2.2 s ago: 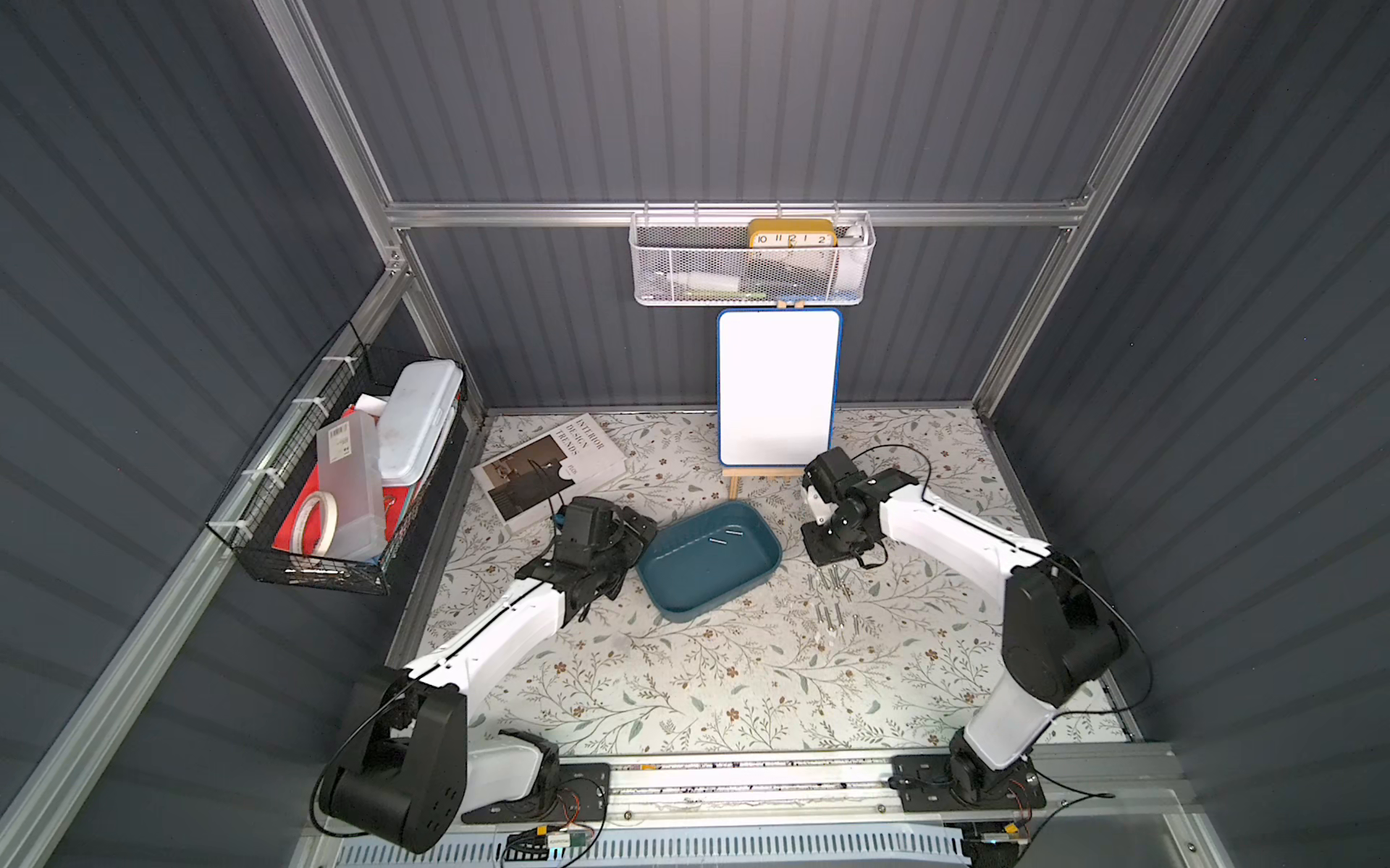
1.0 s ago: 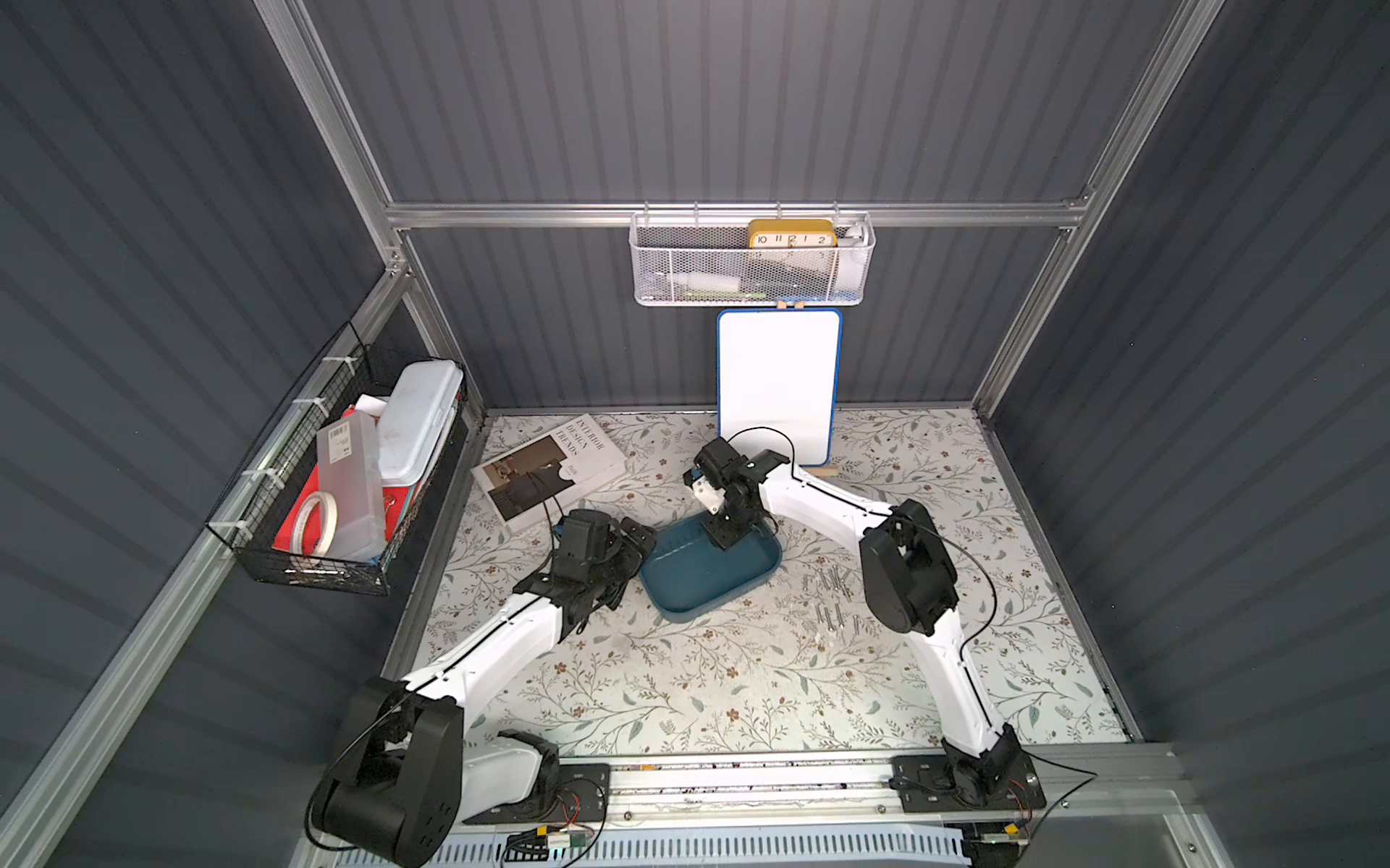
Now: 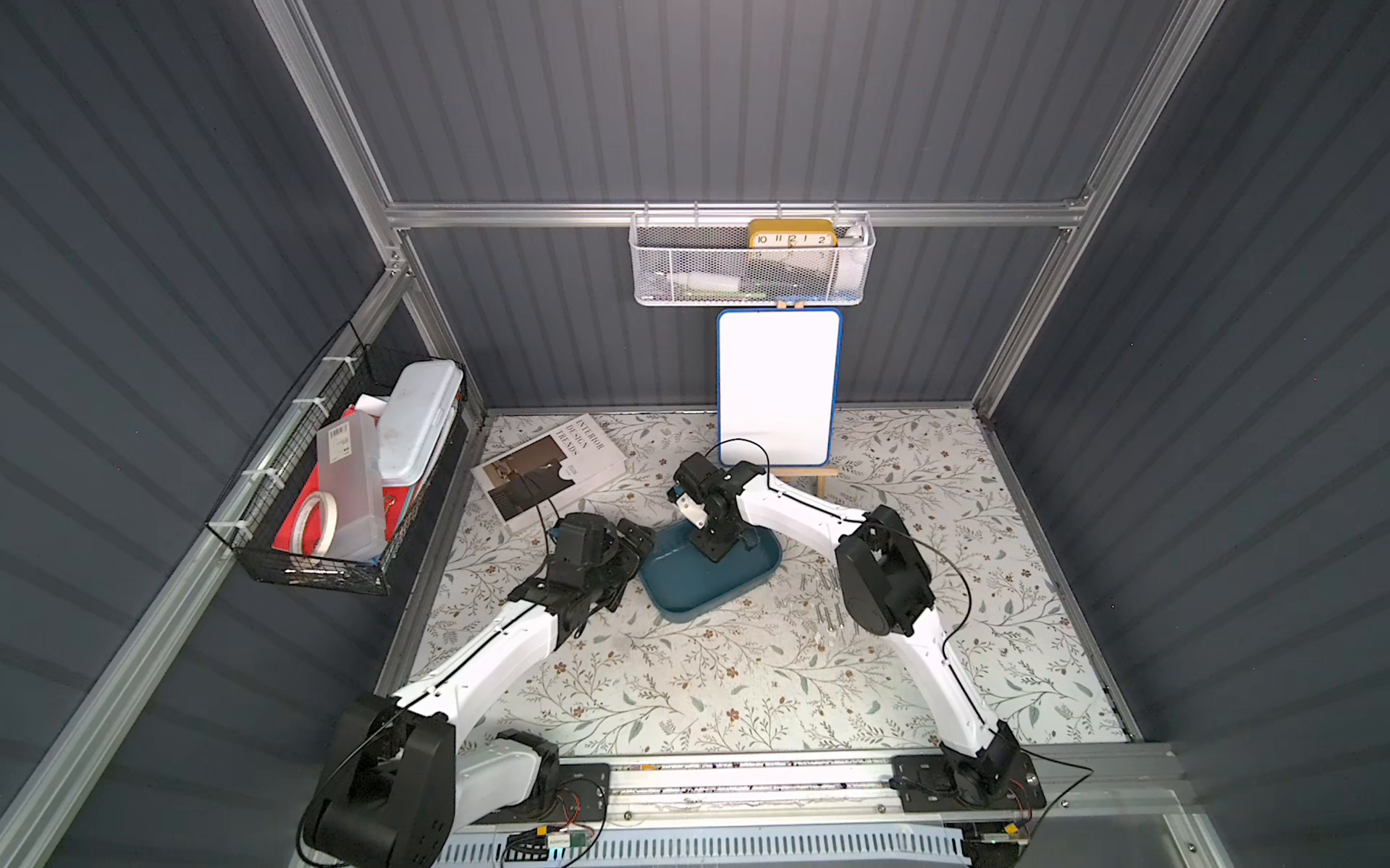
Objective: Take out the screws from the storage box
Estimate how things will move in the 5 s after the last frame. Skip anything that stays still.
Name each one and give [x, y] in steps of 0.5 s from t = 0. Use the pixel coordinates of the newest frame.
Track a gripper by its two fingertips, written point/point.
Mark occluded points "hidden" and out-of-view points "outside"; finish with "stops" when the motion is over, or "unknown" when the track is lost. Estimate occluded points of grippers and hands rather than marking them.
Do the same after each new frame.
robot's right gripper: [714, 545]/[716, 543] [713, 520]/[715, 518] [827, 537]/[829, 537] [823, 582]/[825, 582] [811, 588]/[816, 587] [811, 579]/[823, 577] [748, 523]/[765, 511] [733, 534]/[745, 521] stops

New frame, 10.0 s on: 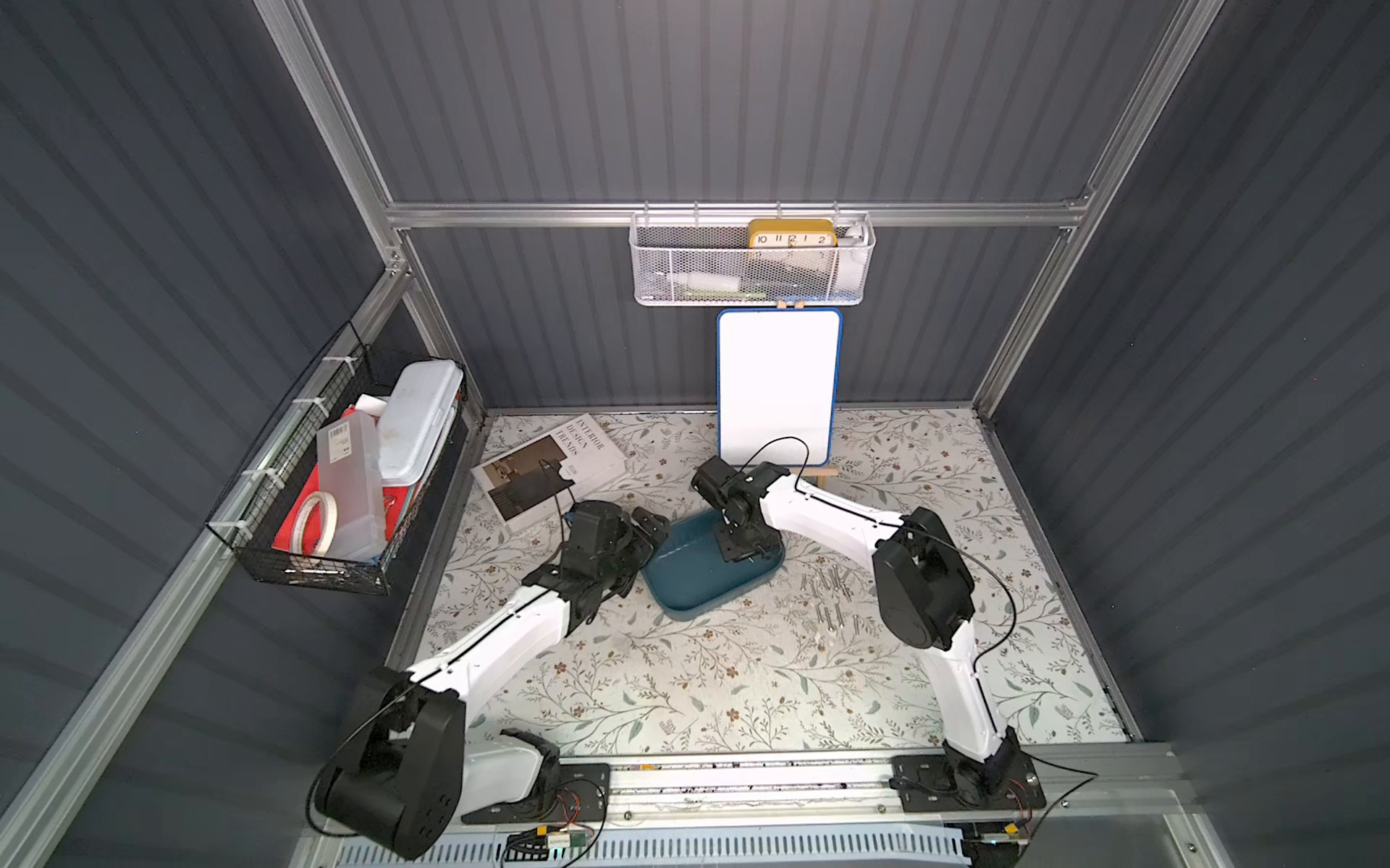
teal storage box: [712, 562] [707, 571] [704, 575] [704, 575] [699, 575] [695, 575] [691, 575] [697, 571] [723, 560] [730, 583] [730, 584]
small silver screw: hidden [736, 566] [728, 580] [722, 591] [721, 585] [719, 580] [719, 579] [727, 577] hidden hidden hidden
robot's left gripper: [637, 557]/[665, 520] [663, 582]/[690, 553] [657, 550]/[688, 513] [645, 598]/[674, 565] [643, 574]/[671, 539] [643, 603]/[671, 568] [643, 560]/[672, 521] [638, 562]/[668, 519] [621, 546]/[650, 503] [609, 540]/[640, 496] [612, 538]/[644, 495]
robot's right gripper: [741, 547]/[751, 543] [749, 548]/[761, 543] [735, 552]/[751, 546] [728, 571]/[745, 563] [735, 571]/[752, 563] [743, 560]/[760, 554] [749, 560]/[767, 553] [759, 562]/[761, 561] [788, 575]/[791, 575] [805, 606]/[808, 606] [797, 594]/[800, 594]

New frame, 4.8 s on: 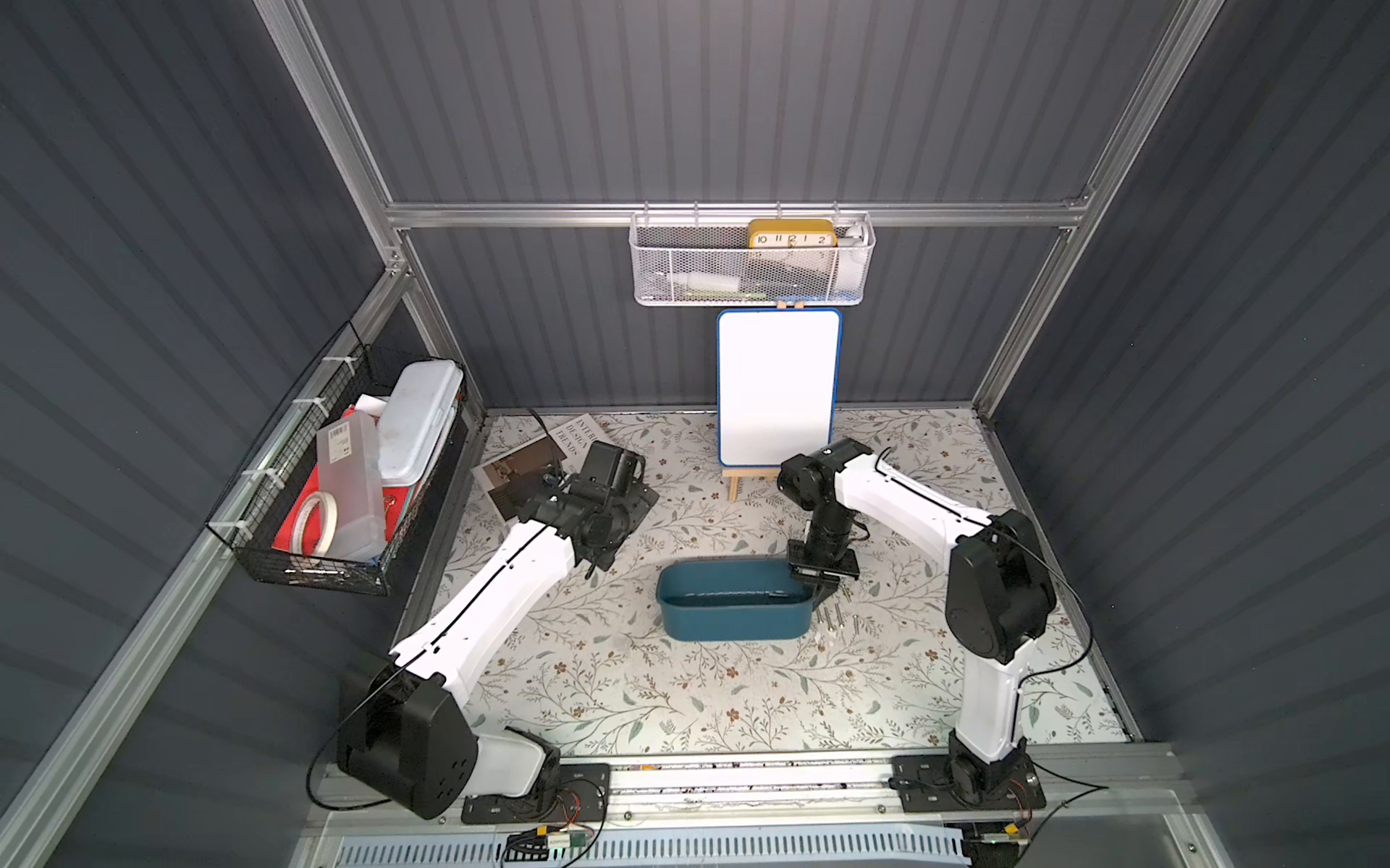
robot's left gripper: [609, 538]/[640, 494] [616, 546]/[648, 505] [623, 562]/[655, 521] [630, 565]/[661, 525] stops
robot's right gripper: [804, 607]/[808, 607] [791, 590]/[793, 590] [782, 583]/[788, 583] [785, 588]/[799, 587] [784, 554]/[803, 554] [762, 578]/[778, 579] [765, 570]/[780, 571] [760, 563]/[776, 566] [765, 569]/[781, 572] [766, 570]/[775, 573] [768, 571]/[770, 572]

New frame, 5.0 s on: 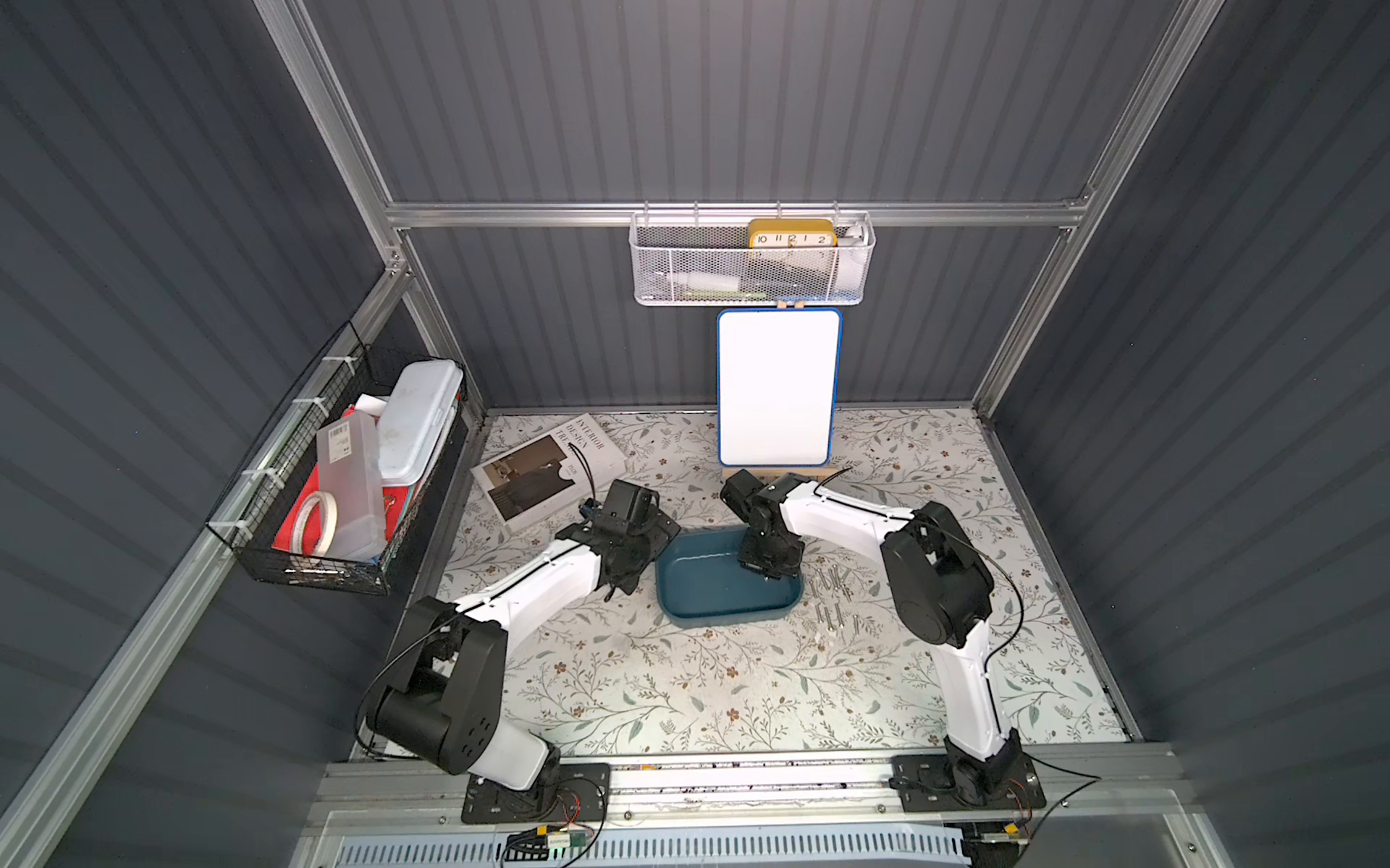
robot's left gripper: [636, 563]/[668, 524] [639, 561]/[670, 522] [640, 563]/[671, 524] [640, 563]/[671, 524] [636, 553]/[667, 512] [637, 544]/[668, 504] [639, 523]/[672, 485] [637, 516]/[670, 478] [634, 510]/[667, 473] [595, 457]/[632, 420] [503, 465]/[550, 429]
robot's right gripper: [768, 571]/[770, 572] [749, 563]/[751, 563] [747, 563]/[752, 564] [752, 564]/[754, 565] [759, 567]/[760, 568] [765, 551]/[766, 551] [837, 567]/[839, 567] [837, 602]/[839, 602] [830, 603]/[837, 603] [842, 549]/[865, 553] [903, 535]/[966, 547]

